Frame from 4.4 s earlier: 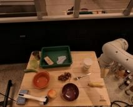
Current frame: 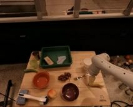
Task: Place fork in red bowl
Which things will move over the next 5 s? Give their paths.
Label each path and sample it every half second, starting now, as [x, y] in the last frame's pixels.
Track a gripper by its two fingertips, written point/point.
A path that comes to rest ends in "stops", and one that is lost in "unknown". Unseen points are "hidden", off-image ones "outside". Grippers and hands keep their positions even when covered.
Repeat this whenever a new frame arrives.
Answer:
silver metal fork: [82, 77] [82, 77] [82, 77] [82, 77] [82, 77] [82, 77] [82, 76] [81, 75] [81, 74] [81, 72] [80, 71]
robot's right gripper: [90, 84]/[87, 71] [89, 84]/[84, 71] [86, 84]/[79, 72] [85, 84]/[78, 72] [83, 84]/[77, 72] [83, 82]/[77, 71] [82, 79]/[79, 72] [81, 75]/[81, 75] [81, 75]/[81, 74] [82, 74]/[81, 73] [82, 72]/[82, 72]

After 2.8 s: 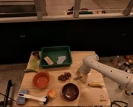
silver metal fork: [82, 77] [81, 75] [81, 74] [81, 73] [80, 72] [80, 70] [80, 70] [79, 73] [78, 75] stops
robot's right gripper: [83, 80]/[78, 72] [81, 76]/[80, 74] [81, 75]/[81, 75] [82, 75]/[81, 74] [82, 73]/[82, 72] [82, 71]/[81, 70] [82, 74]/[77, 66] [81, 73]/[75, 65] [78, 71]/[75, 67] [83, 74]/[76, 64] [81, 78]/[74, 66]

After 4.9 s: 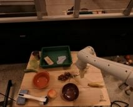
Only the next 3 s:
robot's right gripper: [82, 77]/[75, 66] [79, 79]/[73, 67] [79, 79]/[74, 67] [81, 79]/[76, 67] [80, 76]/[78, 71] [79, 73]/[79, 73] [79, 73]/[79, 73]

